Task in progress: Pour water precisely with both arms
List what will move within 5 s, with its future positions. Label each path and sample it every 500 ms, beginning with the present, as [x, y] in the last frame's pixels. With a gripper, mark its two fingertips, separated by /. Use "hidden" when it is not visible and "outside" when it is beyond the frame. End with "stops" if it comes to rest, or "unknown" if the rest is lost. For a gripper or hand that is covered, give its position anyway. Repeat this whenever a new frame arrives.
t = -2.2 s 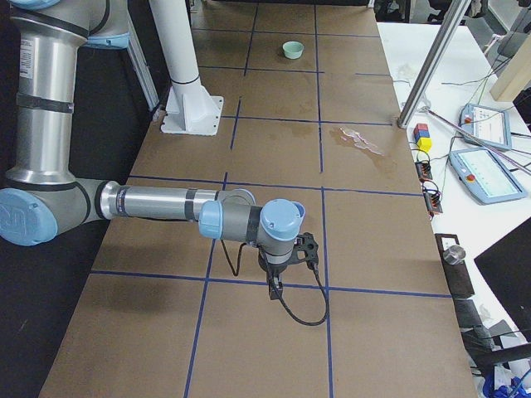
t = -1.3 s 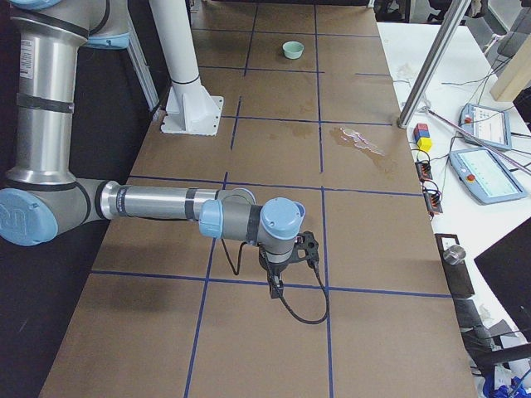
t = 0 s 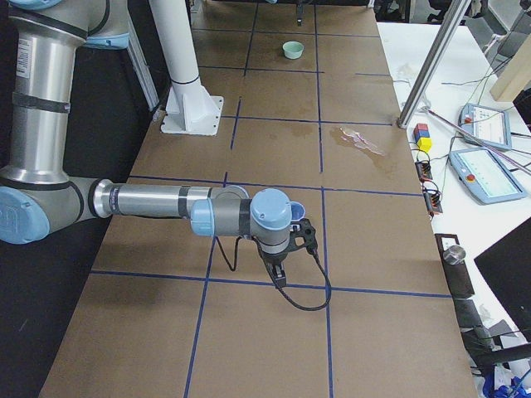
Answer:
pale green bowl: [293, 50] [293, 50] [293, 50] [292, 51] [294, 67] [296, 83] [297, 98] [293, 110] [291, 114] stops
robot's left gripper: [301, 26]/[301, 32] [295, 44]/[296, 49] [293, 52]/[293, 55] [293, 53]/[293, 53] [299, 52]/[299, 53] [302, 66]/[302, 66] [296, 98]/[296, 99] [291, 110]/[291, 110] [290, 111]/[291, 113] [292, 94]/[295, 102] [294, 66]/[295, 74]
robot's right gripper: [271, 253]/[278, 282] [269, 253]/[277, 282] [269, 254]/[277, 282] [268, 254]/[275, 283] [267, 254]/[274, 283] [266, 254]/[273, 283] [266, 255]/[273, 284] [266, 255]/[273, 284] [266, 255]/[273, 284] [268, 253]/[275, 282] [274, 239]/[281, 267]

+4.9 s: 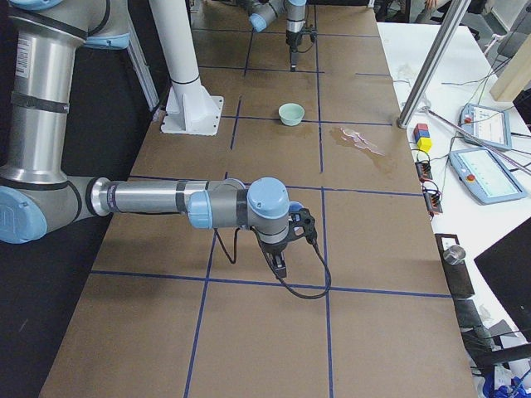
robot's left gripper: [293, 72]/[295, 80] [295, 60]/[294, 68] stops
robot's right gripper: [271, 247]/[279, 275] [279, 214]/[284, 241] [285, 191]/[288, 216] [280, 190]/[283, 213] [276, 199]/[277, 219] [275, 208]/[276, 228] [278, 211]/[280, 231] [282, 212]/[284, 231] [284, 211]/[287, 229] [288, 214]/[291, 232] [295, 215]/[298, 233]

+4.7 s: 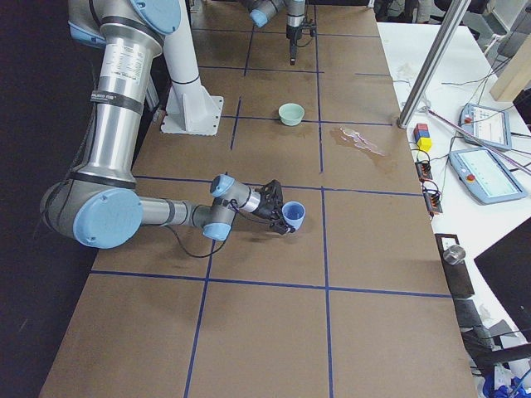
light blue cup: [293, 216] [296, 211] [299, 205] [303, 200] [305, 183] [308, 165] [310, 135] [311, 113] [306, 110] [302, 107] [301, 106]
robot's right gripper: [291, 213]/[294, 231] [296, 216]/[299, 234] [300, 214]/[302, 231] [303, 201]/[306, 216] [307, 179]/[313, 193] [307, 165]/[315, 177] [314, 141]/[322, 150] [309, 115]/[316, 119] [301, 111]/[307, 113] [300, 114]/[307, 112] [302, 114]/[309, 108]

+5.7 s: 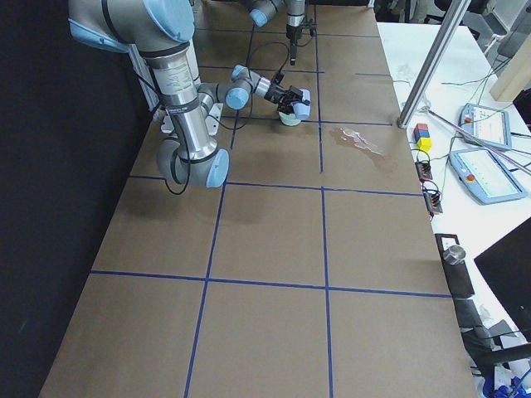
light blue cup: [301, 104] [301, 104] [301, 104] [301, 104] [301, 104] [301, 104] [301, 102] [301, 100] [300, 101] [299, 102] [296, 127]
robot's right gripper: [303, 115]/[310, 105] [303, 115]/[310, 105] [303, 115]/[310, 105] [303, 115]/[310, 105] [303, 115]/[310, 105] [302, 115]/[309, 105] [302, 114]/[309, 104] [302, 108]/[309, 102] [301, 104]/[306, 104] [301, 105]/[305, 111] [299, 119]/[302, 128]

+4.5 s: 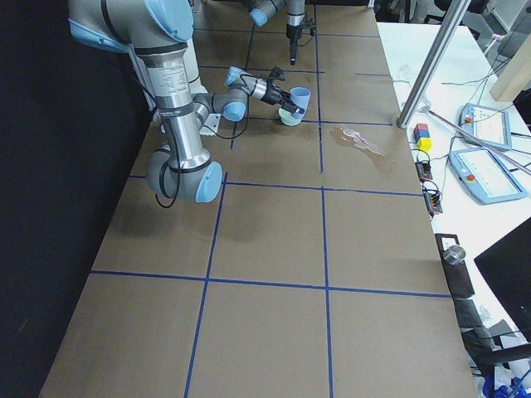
light blue cup: [299, 102] [295, 128] [292, 154] [294, 178] [297, 200] [301, 215] stops
robot's right gripper: [301, 105]/[305, 111] [299, 119]/[301, 129] [295, 150]/[297, 162] [295, 185]/[297, 198] [299, 208]/[300, 222] [304, 215]/[305, 230] [308, 214]/[309, 229] [309, 215]/[310, 229] [309, 213]/[310, 228] stops

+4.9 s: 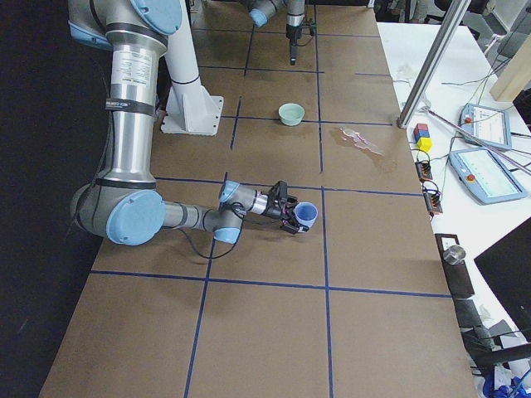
robot's left gripper: [294, 61]/[294, 69] [294, 61]/[294, 69] [294, 61]/[294, 69] [294, 61]/[294, 69] [294, 61]/[294, 69] [294, 61]/[295, 69] [294, 61]/[295, 69] [294, 61]/[295, 69] [294, 61]/[295, 70] [292, 67]/[293, 75] [290, 77]/[292, 85]
robot's right gripper: [308, 211]/[309, 230] [305, 209]/[306, 228] [298, 210]/[299, 229] [288, 216]/[290, 237] [280, 225]/[282, 247] [274, 230]/[277, 251] [276, 236]/[280, 258] [283, 246]/[288, 272] [288, 248]/[294, 278] [291, 254]/[295, 285] [273, 253]/[275, 285]

